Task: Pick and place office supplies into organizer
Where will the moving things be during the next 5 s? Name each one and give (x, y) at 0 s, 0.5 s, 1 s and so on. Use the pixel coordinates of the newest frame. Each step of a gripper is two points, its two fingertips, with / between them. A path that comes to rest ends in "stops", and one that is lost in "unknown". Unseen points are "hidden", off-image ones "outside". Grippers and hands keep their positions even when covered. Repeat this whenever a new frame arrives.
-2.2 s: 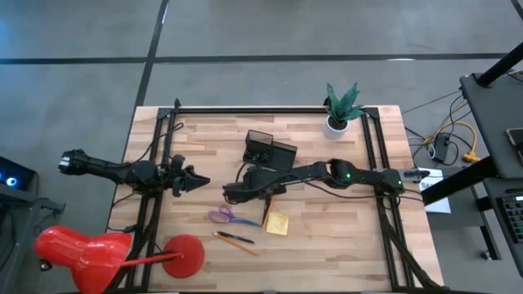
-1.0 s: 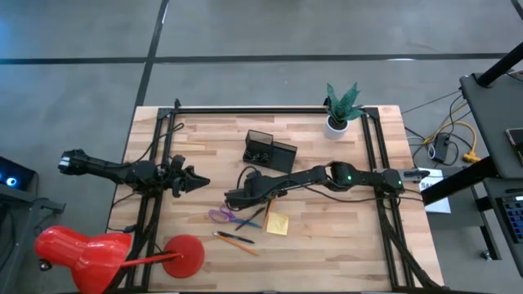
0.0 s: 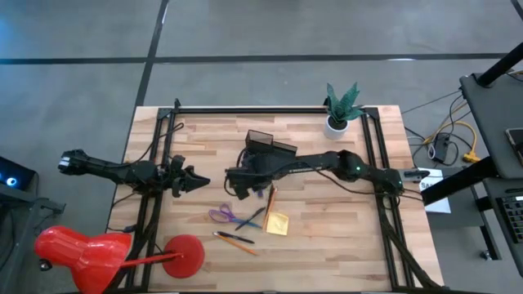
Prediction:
small blue clip: (260, 194) (260, 194) hidden hidden hidden hidden hidden hidden (257, 153) stops
robot's left gripper: (209, 181)/(209, 182) (209, 181)/(209, 182) (209, 181)/(209, 182) (209, 181)/(209, 182) (207, 177)/(206, 178) (203, 174)/(202, 174) (204, 166)/(203, 166) (205, 167)/(204, 168) (205, 170)/(204, 171) (206, 174)/(205, 175) (206, 176)/(204, 177)
robot's right gripper: (258, 183)/(258, 183) (254, 194)/(260, 191) (257, 193)/(263, 190) (260, 189)/(261, 189) (242, 166)/(242, 166) (256, 156)/(256, 156) (255, 153)/(257, 149) (259, 180)/(257, 171) (256, 214)/(251, 206) (250, 222)/(246, 214) (253, 221)/(251, 214)

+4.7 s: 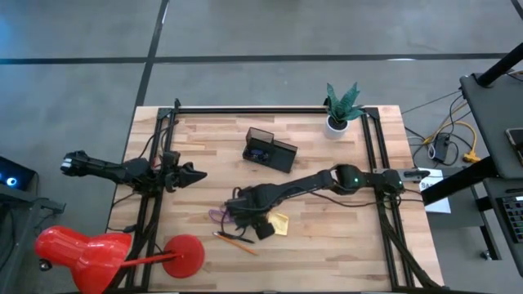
purple-handled scissors: (231, 217) (231, 217) (231, 217) (231, 216) (230, 213) (230, 205) stops
black pen: (250, 218) (250, 218) (250, 218) (250, 218) hidden hidden (253, 141) (263, 133) (272, 127) (273, 131) (275, 132)
robot's left gripper: (206, 175)/(204, 176) (206, 176)/(205, 177) (206, 177)/(205, 178) (206, 177)/(205, 178) (206, 177)/(204, 178) (201, 173)/(199, 174) (193, 166)/(191, 168) stops
robot's right gripper: (254, 222)/(251, 215) (252, 220)/(251, 212) (255, 217)/(251, 210) (258, 219)/(255, 215) (257, 215)/(257, 215) (238, 191)/(239, 190) (267, 147)/(267, 146) (275, 116)/(275, 116) (275, 122)/(275, 121) (277, 128)/(277, 127) (280, 130)/(279, 129)

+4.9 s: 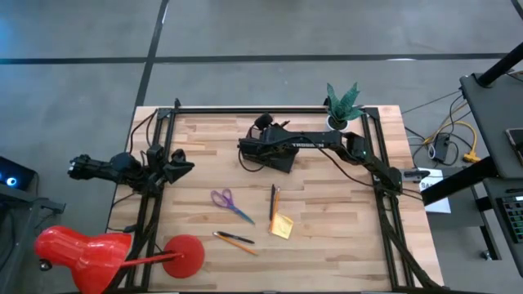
black pen: (275, 131) (272, 138) hidden (260, 148) (260, 148) (260, 148) (260, 148) (260, 148) hidden hidden hidden
black pen: (272, 202) (272, 202) (272, 202) (272, 202) (272, 202) (271, 202) (262, 196) (249, 186) (245, 161) (244, 132) (249, 133)
robot's right gripper: (280, 127)/(279, 126) (276, 136)/(274, 134) (274, 138)/(273, 135) (256, 189)/(259, 186) (264, 197)/(272, 194) (267, 193)/(273, 191) (268, 194)/(270, 193) (248, 181)/(249, 180) (241, 129)/(241, 128) (244, 119)/(245, 118) (248, 125)/(249, 124)

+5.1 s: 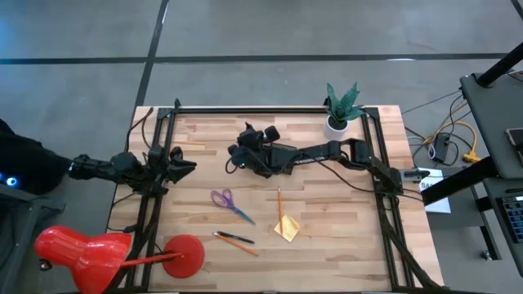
orange pencil: (280, 211) (280, 211) (280, 211) (280, 211) (280, 211) (281, 211) (273, 203) (257, 166) (245, 119) (250, 116) (256, 127)
yellow sticky notes: (287, 228) (287, 228) (287, 228) (287, 228) (287, 228) (287, 228) (280, 222) (275, 213) stops
robot's right gripper: (249, 126)/(250, 126) (247, 128)/(253, 125) (255, 158)/(263, 153) (278, 203)/(286, 200) (277, 211)/(284, 208) (280, 212)/(282, 211) (269, 202)/(269, 201) (255, 176)/(256, 176) (249, 116)/(249, 115) (246, 117)/(247, 117) (255, 126)/(256, 126)

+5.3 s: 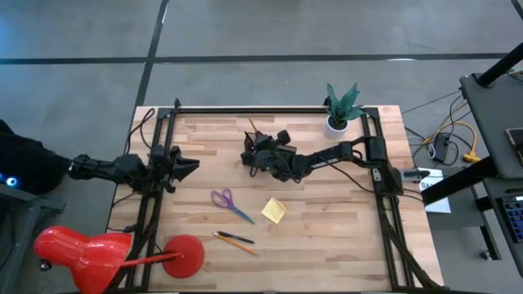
purple-handled scissors: (230, 205) (230, 205) (230, 205) (230, 205) (230, 205) (230, 205) (242, 202) (242, 202) (241, 196) (246, 164) (264, 119)
robot's left gripper: (198, 162)/(198, 164) (198, 161)/(197, 163) (199, 163)/(198, 165) (199, 177)/(198, 179) (191, 170)/(189, 172) (191, 170)/(189, 172) (191, 170)/(189, 172) (190, 169)/(189, 172) (190, 169)/(188, 171) (182, 158)/(180, 161) (181, 155)/(179, 159)
robot's right gripper: (256, 132)/(257, 131) (255, 142)/(259, 139) (236, 188)/(240, 183) (220, 197)/(223, 191) (221, 199)/(225, 192) (224, 201)/(228, 194) (235, 199)/(237, 194) (236, 198)/(237, 195) (232, 191)/(234, 188) (241, 154)/(244, 153) (266, 106)/(270, 106)

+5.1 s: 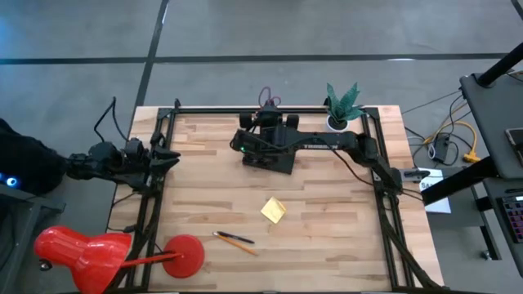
purple-handled scissors: (268, 109) (264, 109) (262, 114) (261, 120) (259, 125) (259, 125) (259, 125) (259, 125) (257, 128) (254, 132) (253, 132)
robot's left gripper: (180, 154)/(179, 158) (182, 155)/(181, 159) (184, 158)/(183, 161) (185, 156)/(184, 160) (185, 155)/(184, 159) (184, 151)/(183, 154) (181, 140)/(181, 142) stops
robot's right gripper: (268, 102)/(271, 102) (265, 99)/(267, 99) (263, 104)/(266, 104) (261, 115)/(267, 115) (251, 130)/(259, 128) (274, 109)/(282, 109) (281, 83)/(287, 83) (267, 92)/(271, 91) (257, 102)/(259, 102) (253, 115)/(255, 115) (255, 112)/(258, 111)

